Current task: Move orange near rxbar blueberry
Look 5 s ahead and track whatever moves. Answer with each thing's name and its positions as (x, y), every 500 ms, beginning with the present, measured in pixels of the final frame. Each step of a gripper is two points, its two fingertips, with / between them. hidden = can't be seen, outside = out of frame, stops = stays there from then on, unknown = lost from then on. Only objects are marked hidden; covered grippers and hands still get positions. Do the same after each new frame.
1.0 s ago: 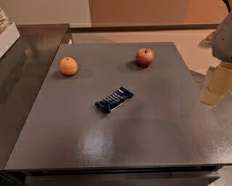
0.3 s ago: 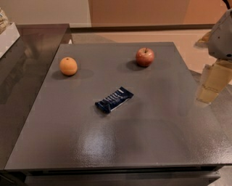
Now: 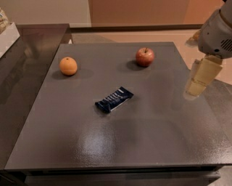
orange: (69, 66) (69, 66) (69, 66) (69, 66) (69, 66) (69, 66) (69, 66) (69, 66) (69, 66) (71, 62) (77, 59)
robot gripper: (190, 97)/(187, 43) (166, 86)/(167, 37) (140, 77)/(144, 31) (117, 73)/(122, 33) (99, 72)/(105, 36) (85, 74)/(90, 41) (75, 77)/(78, 46) (72, 77)/(73, 51) (70, 75)/(71, 57) (72, 70)/(74, 57) (78, 68)/(79, 54)

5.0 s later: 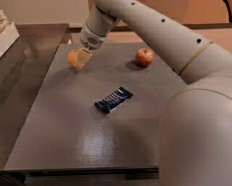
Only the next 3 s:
orange: (77, 59) (94, 58) (106, 63) (113, 71) (112, 76) (112, 79) (113, 80)
robot gripper: (78, 68)/(79, 54) (95, 67)/(96, 53) (107, 72)/(108, 57) (114, 80)/(114, 65) (113, 85)/(114, 70) (112, 89)/(113, 72) (111, 93)/(113, 69)

